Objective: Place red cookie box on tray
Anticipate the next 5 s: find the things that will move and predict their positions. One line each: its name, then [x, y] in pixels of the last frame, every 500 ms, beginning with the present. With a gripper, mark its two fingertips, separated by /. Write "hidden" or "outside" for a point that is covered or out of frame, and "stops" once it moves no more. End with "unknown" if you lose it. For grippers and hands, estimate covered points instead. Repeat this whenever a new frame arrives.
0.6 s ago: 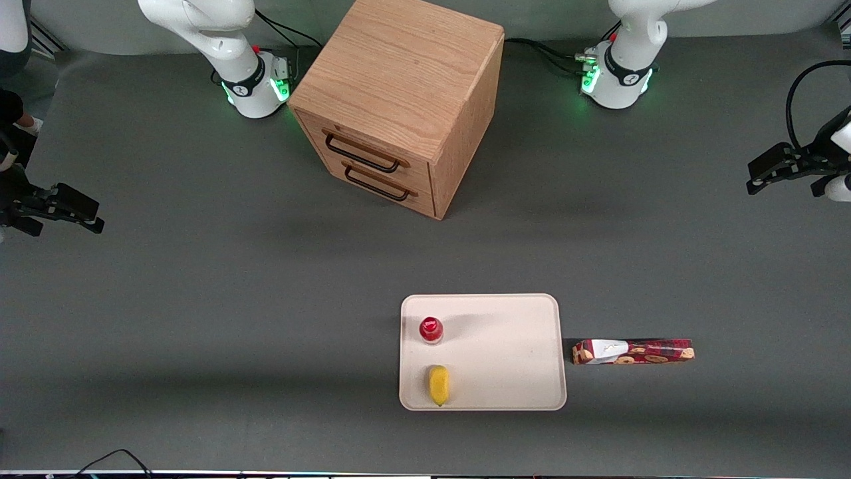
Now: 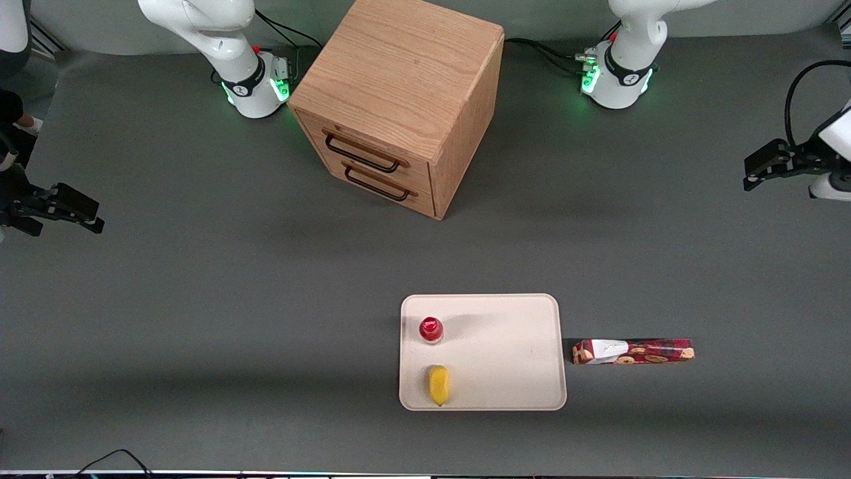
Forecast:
red cookie box: [633, 351] [633, 351] [633, 351] [633, 351] [633, 351] [634, 351] [642, 352] [650, 352] [644, 350] [594, 346] [558, 350]
right gripper: [746, 162]/[745, 185] [716, 228]/[717, 251] [685, 293]/[689, 318] [662, 331]/[667, 356] [647, 337]/[651, 359] [636, 342]/[640, 361] [642, 342]/[651, 358] [649, 343]/[661, 355] [641, 342]/[657, 350] [586, 342]/[604, 346] [549, 346]/[566, 349]

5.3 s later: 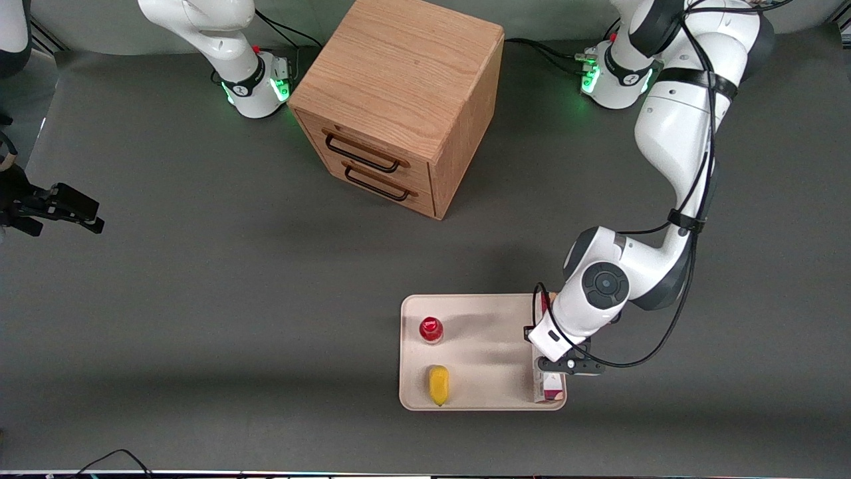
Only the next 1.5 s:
right gripper: [540, 347]/[557, 350] [545, 348]/[566, 351] [593, 343]/[619, 347] [687, 299]/[715, 306]

